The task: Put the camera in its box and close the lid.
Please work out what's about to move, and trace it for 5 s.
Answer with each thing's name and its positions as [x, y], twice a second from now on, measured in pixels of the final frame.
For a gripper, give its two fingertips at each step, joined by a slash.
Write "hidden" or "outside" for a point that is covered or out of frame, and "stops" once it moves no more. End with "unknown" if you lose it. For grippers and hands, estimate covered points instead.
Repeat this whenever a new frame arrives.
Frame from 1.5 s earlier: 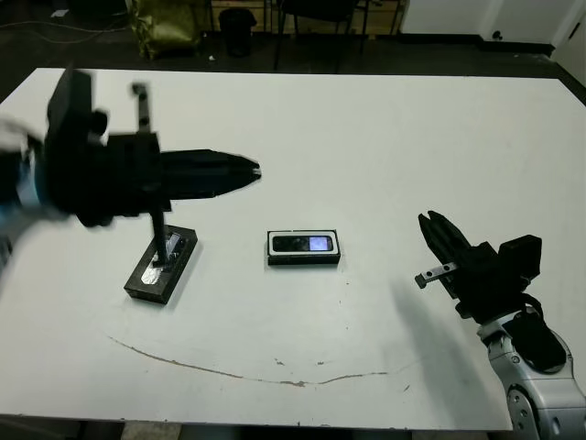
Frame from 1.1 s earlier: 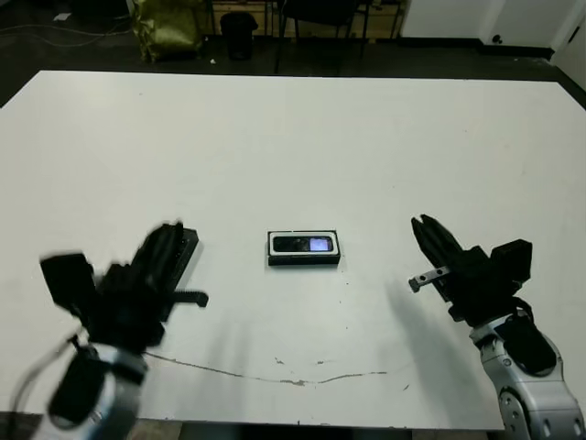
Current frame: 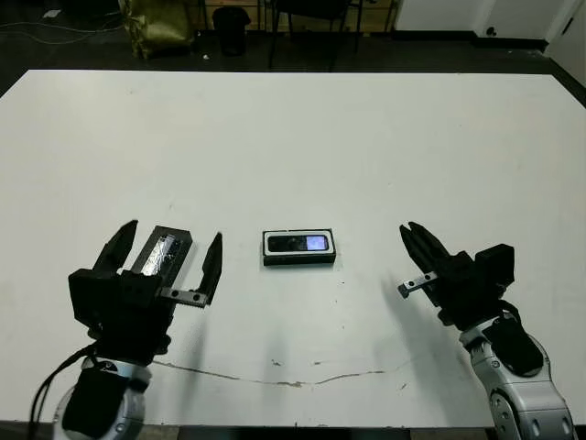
black box lid with window: [157, 265] [158, 265] [158, 265] [158, 265] [159, 265] [160, 265] [161, 265] [161, 265] [162, 265] [172, 264] [185, 267]
left gripper: [136, 220]/[220, 232] [127, 242]/[202, 255] [121, 251]/[195, 264] [124, 261]/[196, 276] [127, 270]/[196, 283] [125, 270]/[194, 278] [123, 270]/[191, 273] [123, 263]/[189, 265] [129, 249]/[189, 260] [155, 248]/[204, 277] [167, 253]/[205, 279]
right gripper: [400, 225]/[409, 222] [400, 225]/[409, 221] [400, 225]/[409, 221] [400, 225]/[409, 222] [401, 227]/[409, 224] [401, 228]/[410, 224] [401, 228]/[410, 225] [402, 229]/[411, 226] [403, 230]/[411, 227] [404, 232]/[412, 229] [409, 234]/[418, 230]

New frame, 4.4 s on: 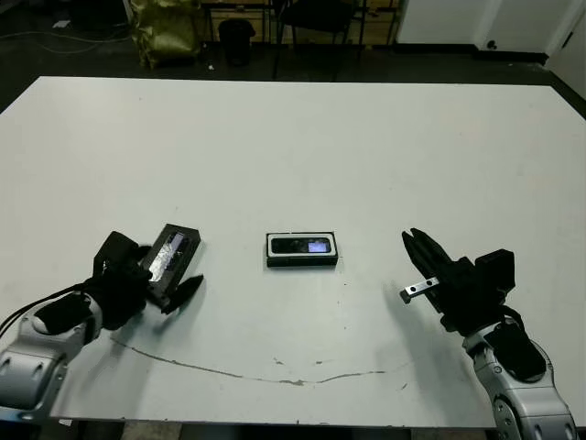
black box lid with window: [168, 263] [188, 269] [178, 268] [175, 256] [194, 218] [254, 206] [305, 202] [309, 210] [310, 217] [310, 223] [311, 229]
left gripper: [152, 247]/[203, 275] [168, 255]/[208, 284] [164, 257]/[198, 276] [159, 245]/[192, 269] [179, 205]/[205, 234] [241, 188]/[259, 226] [294, 180]/[304, 224] [298, 189]/[309, 232] [300, 196]/[309, 238] [300, 204]/[308, 245] [301, 209]/[309, 249]

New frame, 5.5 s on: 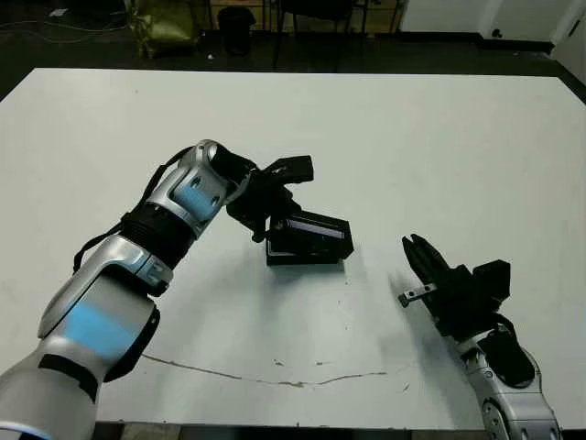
black box lid with window: [313, 234] [310, 235] [305, 238] [301, 241] [301, 242] stops
left gripper: [303, 214]/[310, 253] [300, 217]/[307, 255] [295, 222]/[302, 259] [290, 224]/[297, 263] [280, 220]/[286, 265] [269, 213]/[273, 265] [258, 207]/[261, 266] [230, 207]/[228, 268] [199, 168]/[212, 206] [249, 154]/[263, 166] [303, 186]/[310, 190]

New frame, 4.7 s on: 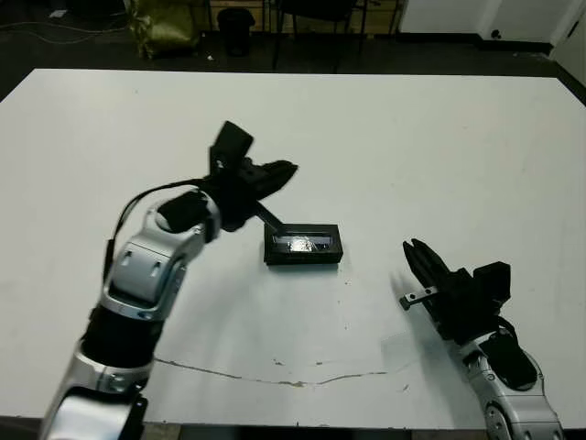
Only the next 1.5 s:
left gripper: [290, 162]/[298, 167] [311, 202]/[318, 206] [314, 218]/[320, 221] [275, 207]/[282, 209]

